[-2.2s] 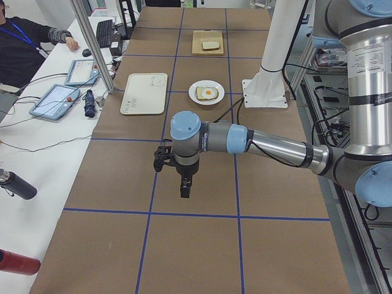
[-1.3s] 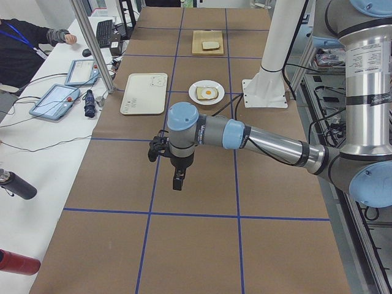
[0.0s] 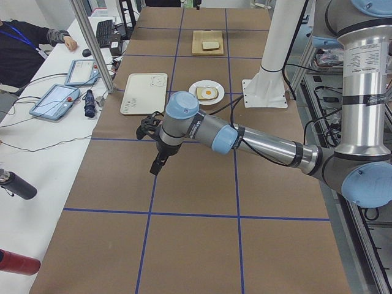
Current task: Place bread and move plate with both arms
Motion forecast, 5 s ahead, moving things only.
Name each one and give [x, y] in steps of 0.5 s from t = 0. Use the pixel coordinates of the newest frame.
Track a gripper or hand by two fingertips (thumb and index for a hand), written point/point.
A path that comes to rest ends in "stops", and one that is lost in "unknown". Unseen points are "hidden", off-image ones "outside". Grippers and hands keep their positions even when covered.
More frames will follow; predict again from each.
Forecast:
plain bread slice: [211, 45] [211, 45] [211, 45] [211, 45] [211, 45] [211, 46] [211, 46] [211, 41] [207, 41] [199, 47] [198, 61]
robot's left gripper: [155, 173]/[166, 156] [160, 175]/[171, 157] [163, 174]/[174, 156] stops
robot's right gripper: [199, 11]/[197, 7] [202, 27]/[201, 24] [205, 38]/[205, 35] [205, 43]/[205, 40] [206, 44]/[205, 42] [206, 45]/[206, 44] [207, 44]/[207, 44] [207, 40]/[207, 40] [204, 31]/[204, 31] [194, 38]/[194, 38] [192, 55]/[192, 55]

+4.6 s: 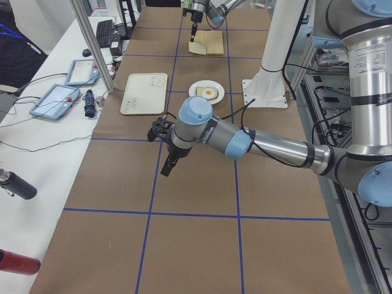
plain bread slice: [197, 48] [198, 64] [205, 80] [209, 89] [207, 89] stops
robot's left gripper: [165, 173]/[176, 155] [165, 174]/[176, 155] [165, 174]/[176, 156] [166, 174]/[176, 155] [166, 174]/[176, 156] [166, 174]/[176, 156] [165, 170]/[176, 152] [164, 144]/[175, 127] [176, 128]/[182, 111] [186, 123]/[189, 105] [195, 117]/[196, 100]
robot's right gripper: [193, 42]/[193, 42] [192, 58]/[192, 58] [200, 75]/[200, 75] [206, 83]/[206, 83] [202, 82]/[202, 82] [199, 82]/[199, 81] [188, 65]/[189, 63] [174, 39]/[176, 35] [178, 22]/[176, 15] [193, 11]/[190, 5] [203, 7]/[201, 1]

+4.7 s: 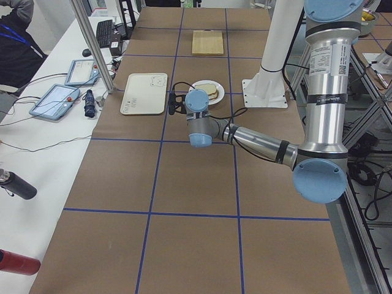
plain bread slice: [206, 90] [206, 90] [206, 90] [206, 90] [206, 90] [206, 90] [205, 89] [206, 88] [205, 84] [200, 75] [178, 70]
white round plate: [206, 92] [206, 92] [206, 92] [206, 92] [206, 92] [206, 92] [206, 92] [207, 90] [207, 86] [201, 77] [180, 72]
toast with fried egg: [207, 93] [207, 93] [207, 93] [207, 93] [207, 93] [207, 93] [207, 92] [207, 91] [207, 87] [202, 78] [180, 73]
robot's left gripper: [190, 119]/[191, 101] [200, 116]/[201, 99] [205, 110]/[205, 96] [205, 108]/[205, 96] [208, 106]/[207, 99] [209, 106]/[209, 100] [211, 104]/[211, 98] [211, 102]/[211, 100] [212, 97]/[212, 96] [209, 86]/[209, 85] [190, 79]/[190, 79]

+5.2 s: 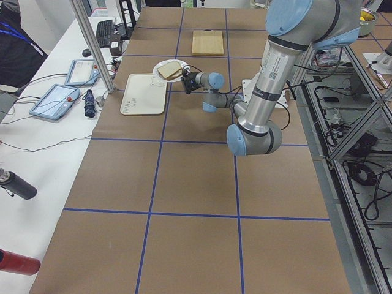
plain bread slice: [170, 69] [146, 79] [142, 84] [140, 88] stops
white round plate: [171, 71] [148, 80] [144, 87] [143, 91] stops
toast with fried egg: [171, 72] [148, 81] [144, 87] [143, 91] stops
hand on the right: outside outside outside outside outside outside [9, 8]/[7, 3] [14, 14]/[13, 10] [17, 23]/[14, 22] [19, 28]/[15, 28] [20, 24]/[15, 23]
hand on the left: outside outside outside outside outside outside outside outside outside [13, 60]/[22, 65] [18, 68]/[23, 74]
robot's left gripper: [181, 79]/[181, 78] [159, 86]/[159, 85] [156, 90]/[155, 90] [158, 93]/[154, 85] [166, 92]/[161, 79] [178, 91]/[176, 77] [181, 102]/[184, 91] [164, 127]/[173, 118] [161, 171]/[171, 156] [177, 203]/[181, 183] [187, 208]/[189, 186]

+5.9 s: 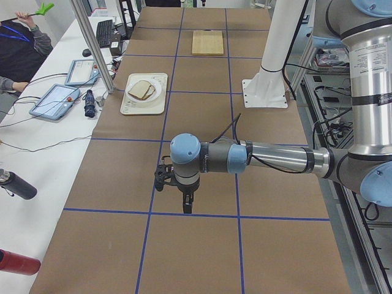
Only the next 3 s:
reacher tool with green handle: [31, 14] [30, 15] [29, 16] [29, 17] [27, 20] [24, 26] [22, 30]
hand on the right: [20, 18]/[16, 14] [20, 19]/[16, 15] [20, 20]/[16, 15] [19, 21]/[15, 16] [17, 23]/[12, 18] [13, 26]/[8, 22] [11, 28]/[6, 24]

